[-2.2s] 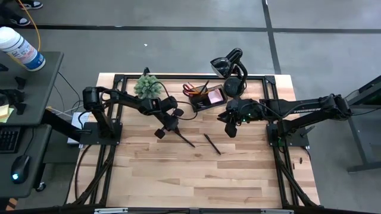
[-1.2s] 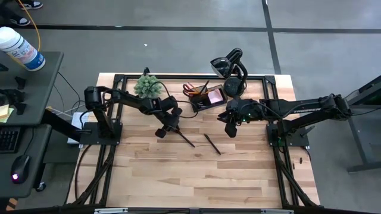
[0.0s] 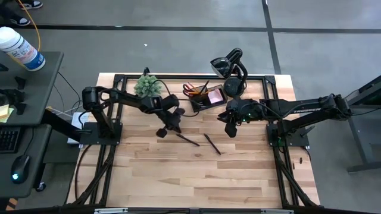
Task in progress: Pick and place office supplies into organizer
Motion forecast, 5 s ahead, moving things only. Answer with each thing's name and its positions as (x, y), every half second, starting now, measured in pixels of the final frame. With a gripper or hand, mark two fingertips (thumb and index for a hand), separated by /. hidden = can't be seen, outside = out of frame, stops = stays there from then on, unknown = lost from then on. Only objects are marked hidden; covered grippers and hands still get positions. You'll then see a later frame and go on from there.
black pen: (188, 140) (188, 140) (188, 140) (188, 139) (189, 139) (189, 139) (190, 138) (191, 137) (192, 137) (192, 135) (194, 117)
robot's left gripper: (180, 134)/(180, 134) (181, 131)/(181, 131) (182, 134)/(181, 135) (182, 130)/(179, 135) (182, 130)/(180, 134) (185, 128)/(183, 133) (184, 131)/(182, 136) (183, 131)/(181, 136) (182, 133)/(182, 134) (183, 134)/(183, 134) (183, 115)/(183, 115)

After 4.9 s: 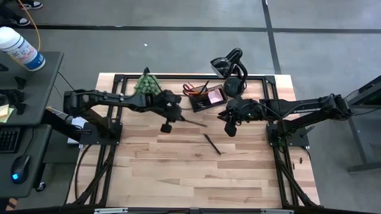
black pen: (194, 122) (191, 98) (191, 84) (193, 86) stops
robot's left gripper: (184, 121)/(184, 121) (181, 84)/(181, 84) (180, 75)/(180, 75) (185, 78)/(185, 78) (189, 81)/(187, 82) (191, 79)/(188, 81) (189, 67)/(187, 70) (175, 79)/(175, 83) (180, 94)/(179, 97) (182, 109)/(182, 110) (178, 131)/(178, 131)
robot's right gripper: (217, 117)/(218, 115) (217, 118)/(218, 115) (217, 118)/(218, 116) (217, 119)/(218, 117) (217, 120)/(217, 118) (217, 120)/(217, 118) (217, 121)/(218, 119) (217, 121)/(218, 119) (217, 134)/(218, 132) (215, 140)/(216, 138) (216, 138)/(217, 135)

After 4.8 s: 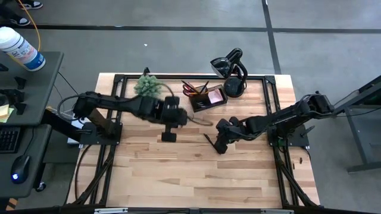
robot's left gripper: (180, 120)/(180, 120) (172, 146)/(172, 146) (163, 147)/(163, 148) (165, 149)/(165, 149) (168, 145)/(168, 145) (170, 143)/(170, 143) (171, 139)/(171, 139) stops
robot's right gripper: (217, 137)/(218, 135) (212, 138)/(213, 136) (209, 135)/(211, 133) (204, 131)/(207, 128) (204, 134)/(208, 131) (205, 136)/(209, 133) (207, 138)/(210, 136) (208, 140)/(209, 139) (203, 139)/(204, 138) (201, 121)/(201, 120) (184, 76)/(185, 75)

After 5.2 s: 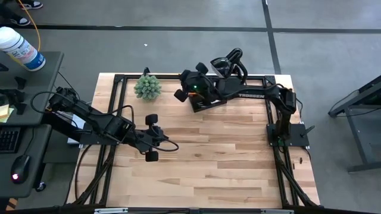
robot's left gripper: (168, 138)/(168, 138) (170, 138)/(170, 138) (171, 138)/(171, 138) (171, 138)/(171, 138) (172, 137)/(172, 137) (179, 133)/(179, 133) (182, 125)/(182, 125) (164, 108)/(164, 108) (152, 104)/(152, 104) (145, 104)/(145, 104) (148, 109)/(148, 109)
robot's right gripper: (181, 76)/(181, 75) (188, 74)/(189, 73) (191, 77)/(192, 76) (191, 79)/(193, 77) (197, 81)/(199, 79) (206, 108)/(206, 108) (220, 118)/(220, 118) (222, 122)/(222, 122) (222, 118)/(222, 118) (223, 112)/(223, 112) (224, 110)/(224, 110)

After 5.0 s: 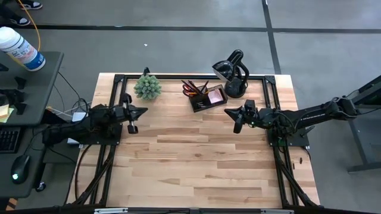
black computer mouse: (20, 169) (20, 169) (20, 169) (20, 169) (20, 169) (20, 169) (20, 169) (19, 169) (11, 173) (2, 179) (4, 181)
human hand: outside outside outside outside outside outside outside (12, 159)/(25, 158) (7, 165)/(18, 163) (0, 173)/(8, 170) (0, 174)/(11, 171)
robot's right gripper: (224, 110)/(224, 110) (231, 110)/(231, 110) (245, 106)/(245, 106) (244, 116)/(244, 116) (240, 125)/(240, 125) (239, 120)/(239, 120) stops

